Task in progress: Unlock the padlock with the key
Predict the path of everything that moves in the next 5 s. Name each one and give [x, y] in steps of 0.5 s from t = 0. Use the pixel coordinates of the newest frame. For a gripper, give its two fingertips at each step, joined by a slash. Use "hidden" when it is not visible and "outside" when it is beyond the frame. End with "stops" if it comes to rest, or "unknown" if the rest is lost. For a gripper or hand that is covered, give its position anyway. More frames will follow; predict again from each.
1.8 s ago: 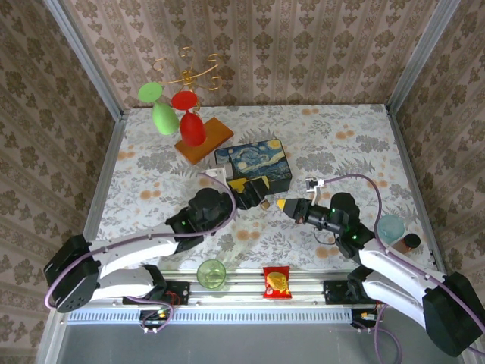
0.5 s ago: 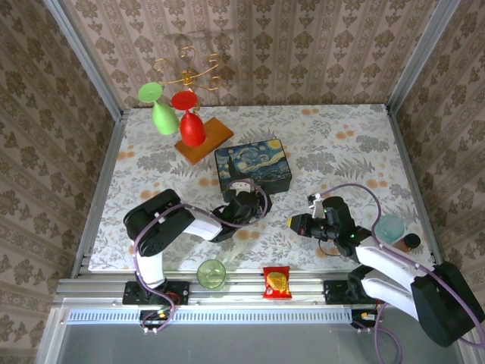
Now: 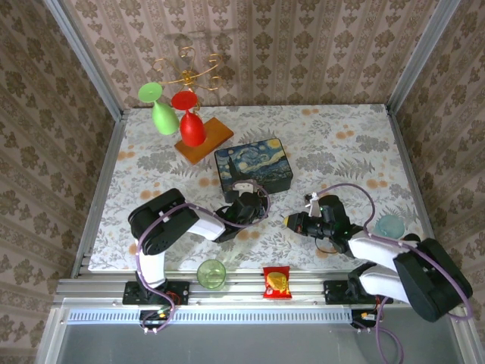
Starry Night tin box: [254, 167] [253, 167] [252, 163] [252, 159] stops
robot's left gripper: [265, 200]/[267, 200] [265, 196]/[266, 196] [265, 194]/[267, 193] [267, 188]/[268, 187] stops
robot's right gripper: [285, 221]/[286, 221] [275, 217]/[275, 217] [273, 208]/[273, 209] [274, 203]/[274, 204] stops

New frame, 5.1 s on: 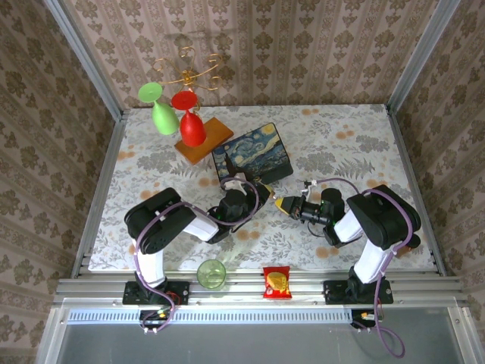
Starry Night tin box: [252, 157] [252, 155] [253, 155] [254, 156] [256, 156] [259, 156] [261, 156] [261, 154] [263, 154] [264, 153] [266, 157]
small brass padlock: [267, 189] [268, 188] [269, 188] [269, 188] [271, 188] [273, 189] [274, 188] [274, 186] [275, 185] [276, 184] [278, 190]
small silver key: [275, 197] [276, 197] [276, 197] [277, 197] [279, 197] [281, 198] [282, 197] [282, 195] [283, 193] [283, 192] [283, 198]
robot's left gripper: [269, 189]/[270, 188] [269, 188]/[270, 187] [270, 188]/[271, 187] [271, 188]/[271, 187] [270, 188]/[270, 187] [272, 189]/[273, 188] [277, 189]/[278, 188] stops
robot's right gripper: [276, 202]/[276, 202] [276, 201]/[276, 201] [277, 200]/[278, 200] [277, 201]/[277, 201] [275, 202]/[275, 202] [278, 203]/[278, 203] [284, 202]/[284, 202] [284, 197]/[284, 197] stops

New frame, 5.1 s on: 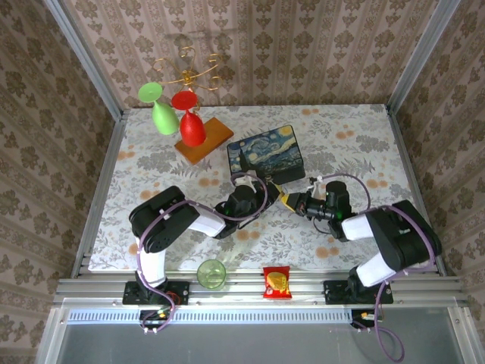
Starry Night tin box: [266, 158] [270, 164] [272, 168] [275, 169] stops
small brass padlock: [278, 192] [279, 199] stops
small silver key: [283, 199] [283, 206] [283, 210] [284, 210] [286, 211] [285, 212] [284, 212] [282, 210] [282, 210] [282, 212] hidden
robot's left gripper: [279, 190]/[280, 189] [280, 197]/[281, 196] [279, 201]/[282, 199] stops
robot's right gripper: [282, 199]/[282, 199] [282, 208]/[282, 208] [281, 211]/[282, 212] [280, 212]/[284, 214] [287, 214]/[290, 215] [284, 215]/[285, 215] [283, 213]/[291, 214] [280, 209]/[285, 209] [282, 210]/[286, 211] [281, 213]/[284, 213] [282, 213]/[288, 211]

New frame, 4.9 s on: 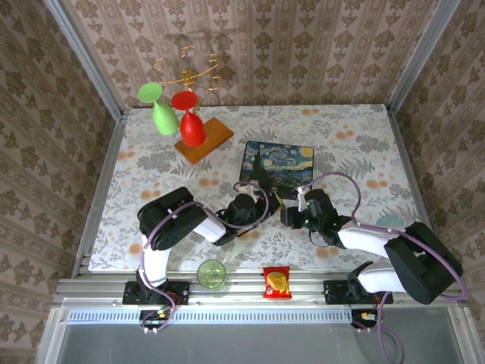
robot's left gripper: [280, 201]/[281, 200] [280, 200]/[281, 199] [279, 201]/[280, 200] [280, 200]/[281, 199] [267, 201]/[272, 199] [268, 205]/[271, 205] [267, 201]/[276, 200] [269, 203]/[275, 203] [276, 200]/[276, 200] stops
robot's right gripper: [282, 212]/[288, 212] [280, 212]/[286, 210] [279, 213]/[282, 212] [277, 213]/[279, 213] [280, 214]/[281, 214] [280, 219]/[280, 219] [277, 222]/[277, 223] [275, 222]/[276, 223] [275, 222]/[277, 223] [287, 216]/[295, 218] [277, 206]/[286, 207]

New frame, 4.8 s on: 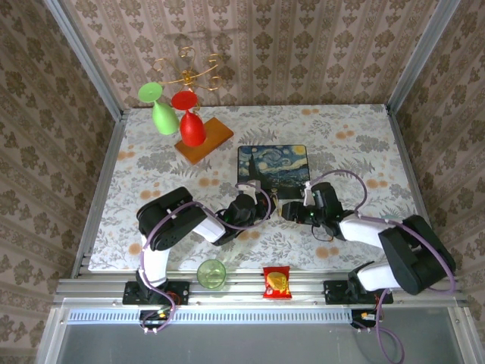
small brass padlock: [277, 208] [276, 207] [276, 207] [276, 208] [276, 209] [272, 208] [275, 205] [283, 199] [285, 197] [283, 198] [281, 199]
small silver key: [280, 216] [279, 216] [279, 216] [278, 217] [275, 219] [270, 219] hidden hidden hidden hidden hidden
robot's left gripper: [275, 200]/[275, 200] [275, 200]/[276, 200] [275, 200]/[275, 200] [270, 193]/[276, 192] [269, 167]/[277, 169] [267, 174]/[272, 176] [266, 178]/[273, 183] [271, 177]/[280, 186] [265, 175]/[276, 188] [255, 186]/[268, 209] [254, 187]/[263, 203]
robot's right gripper: [281, 210]/[290, 212] [278, 208]/[284, 208] [278, 206]/[278, 206] [281, 206]/[282, 206] [277, 208]/[277, 209] [278, 204]/[278, 205] [282, 199]/[282, 199] [294, 191]/[294, 192] [301, 189]/[302, 189] [295, 192]/[302, 197] [280, 202]/[289, 204]

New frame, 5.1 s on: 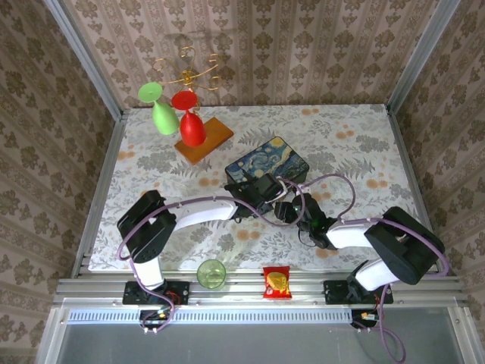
Starry Night tin box: [268, 172] [266, 171] [265, 169] [264, 168] [264, 167] [263, 167] [261, 166] [260, 165] [259, 165] [254, 165] [251, 165]
small brass padlock: [281, 199] [279, 197] [281, 193] [284, 189] [286, 186] [285, 184] [285, 182] [286, 180] [289, 179] [293, 181] [302, 187]
robot's left gripper: [254, 187]/[263, 203] [252, 186]/[260, 200] [255, 187]/[262, 199] [255, 187]/[261, 199] [255, 187]/[262, 199] [255, 187]/[261, 199] [254, 187]/[260, 199] [254, 188]/[260, 199] [254, 189]/[259, 200] [241, 185]/[248, 199] [218, 185]/[230, 203]
robot's right gripper: [279, 204]/[290, 205] [277, 201]/[289, 199] [282, 194]/[287, 194] [289, 184]/[292, 185] [286, 187]/[289, 188] [285, 182]/[287, 184] [282, 182]/[284, 184] [285, 179]/[285, 179] [289, 176]/[289, 177] [296, 184]/[296, 184] [301, 180]/[301, 181]

